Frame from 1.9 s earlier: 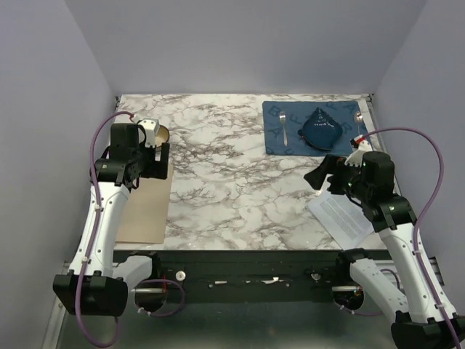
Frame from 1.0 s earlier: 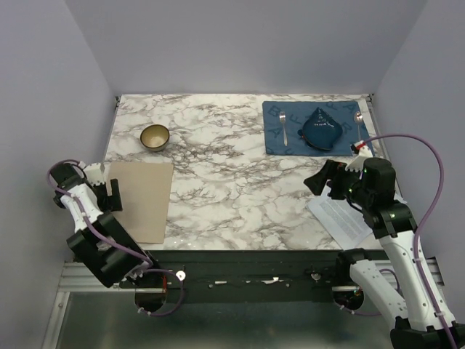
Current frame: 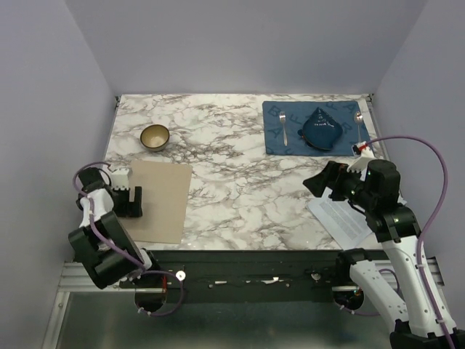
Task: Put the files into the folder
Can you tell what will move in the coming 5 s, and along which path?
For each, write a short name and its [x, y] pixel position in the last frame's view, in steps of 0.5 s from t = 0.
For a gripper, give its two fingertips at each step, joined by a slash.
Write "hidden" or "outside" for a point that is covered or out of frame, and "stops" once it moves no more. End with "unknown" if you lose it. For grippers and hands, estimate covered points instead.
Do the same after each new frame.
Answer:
tan folder with metal clip: [155, 202] [173, 204] [187, 201] [199, 194] [204, 193] [208, 193] [221, 192] [230, 190] stops
robot's left gripper: [118, 213]/[141, 213] [143, 206]/[163, 214] [153, 197]/[172, 206] [164, 187]/[182, 192] [135, 177]/[156, 185] [141, 185]/[160, 197] [175, 195]/[188, 214] [203, 196]/[215, 216] [178, 164]/[197, 179] [171, 153]/[192, 164] [166, 148]/[185, 158]
robot's right gripper: [305, 181]/[324, 182] [296, 190]/[313, 193] [260, 201]/[278, 202] [235, 198]/[253, 200] [231, 195]/[248, 197] [232, 193]/[249, 195] [248, 204]/[266, 207] [264, 209]/[280, 217] [249, 217]/[262, 225] [243, 218]/[252, 228] [242, 218]/[249, 228]

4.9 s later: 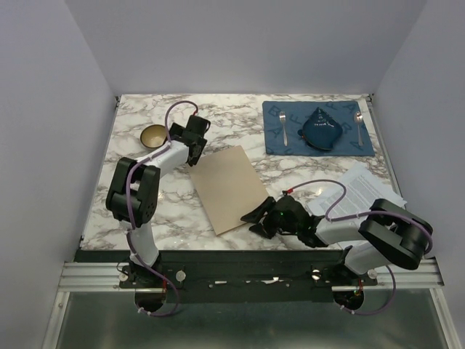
tan folder with metal clip: [231, 190] [232, 192] [230, 191] [245, 175] [236, 179] [234, 183] [237, 187] [242, 190] stops
robot's left gripper: [165, 147]/[185, 157] [168, 155]/[186, 166] [168, 158]/[186, 170] [150, 121]/[176, 128] [141, 152]/[167, 157] [130, 163]/[157, 165] [128, 166]/[154, 167] [138, 171]/[162, 174] [154, 160]/[178, 166] [156, 161]/[179, 167] [177, 141]/[199, 149]
robot's right gripper: [242, 218]/[249, 228] [242, 217]/[246, 226] [240, 213]/[241, 215] [251, 188]/[251, 188] [231, 205]/[231, 205] [213, 231]/[221, 223] [203, 252]/[210, 237] [258, 198]/[276, 196] [254, 222]/[266, 228] [250, 222]/[258, 230] [252, 221]/[257, 230]

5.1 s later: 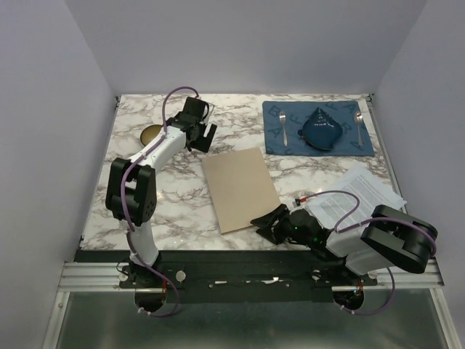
tan folder with metal clip: [242, 190] [242, 190] [240, 192] [237, 189] [240, 182] [222, 195] [217, 201] [217, 201] [217, 201] [218, 201] [223, 201]
robot's left gripper: [181, 139]/[203, 147] [192, 140]/[212, 149] [191, 150]/[210, 160] [188, 145]/[208, 155] [124, 107]/[153, 109] [115, 145]/[142, 144] [115, 145]/[142, 144] [118, 153]/[144, 152] [120, 160]/[146, 161] [124, 168]/[149, 169] [125, 167]/[149, 169]
robot's right gripper: [251, 221]/[256, 230] [248, 219]/[252, 227] [248, 215]/[251, 221] [239, 197]/[239, 197] [235, 204]/[235, 204] [206, 226]/[206, 225] [212, 257]/[220, 242] [228, 206]/[240, 198] [216, 199]/[226, 193] [220, 195]/[226, 192] [226, 195]/[232, 193]

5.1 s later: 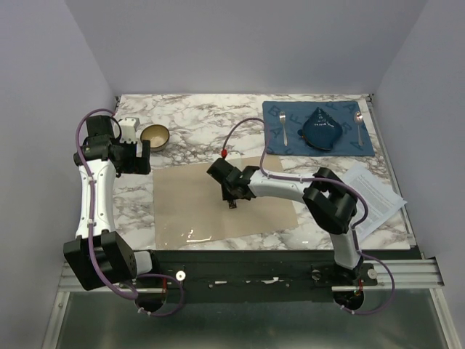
tan folder with metal clip: [225, 201] [234, 204] [239, 207] stops
densely printed paper sheet: [355, 205] [355, 205] [355, 205] [355, 205] [355, 205] [355, 205] [355, 205] [344, 209] [315, 211] [299, 209] [296, 209]
robot's right gripper: [228, 195]/[234, 194] [236, 198]/[242, 198] [264, 172]/[285, 178] [303, 190]/[318, 192] [307, 199]/[321, 200] [308, 203]/[315, 204] [311, 206]/[311, 206] [300, 208]/[300, 208] [267, 215]/[267, 215] [256, 213]/[270, 208] [299, 187]/[322, 192]

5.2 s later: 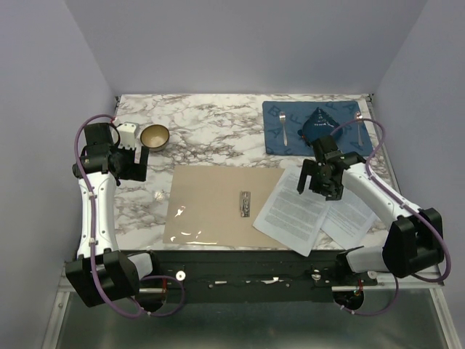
densely printed paper sheet: [296, 209] [296, 209] [295, 209] [288, 203] [266, 185] [245, 167] [232, 162] [228, 168] [223, 178] [217, 188] [221, 184]
robot's left gripper: [119, 170]/[145, 173] [119, 170]/[145, 174] [119, 170]/[145, 174] [119, 170]/[145, 174] [121, 172]/[146, 175] [121, 184]/[146, 188] [124, 188]/[148, 193] [128, 191]/[151, 197] stops
robot's right gripper: [302, 192]/[326, 198] [307, 201]/[330, 210] [308, 211]/[325, 221] [312, 212]/[314, 214] [303, 190]/[303, 190] [259, 167]/[259, 167] [241, 168]/[241, 168] [241, 165]/[241, 165] [229, 181]/[229, 181] [225, 187]/[225, 187] [232, 178]/[232, 178]

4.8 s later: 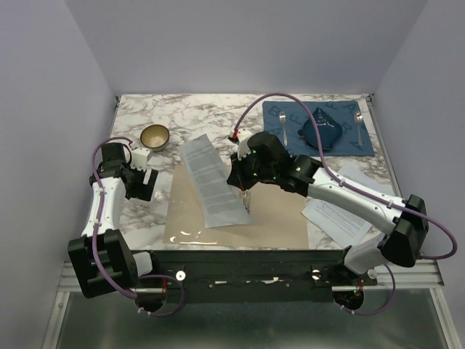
densely printed paper sheet: [214, 182] [231, 187] [235, 201] [232, 209] [226, 209] [217, 198] [212, 187] [211, 188] [209, 190] [204, 199] [203, 204]
robot's right gripper: [228, 181]/[228, 181] [241, 185]/[241, 185] [241, 198]/[241, 198] [237, 200]/[237, 200] [234, 199]/[234, 199] [229, 187]/[229, 187] [224, 181]/[224, 181] [228, 192]/[228, 192] [225, 185]/[225, 185] [219, 194]/[219, 194] [217, 202]/[217, 202]

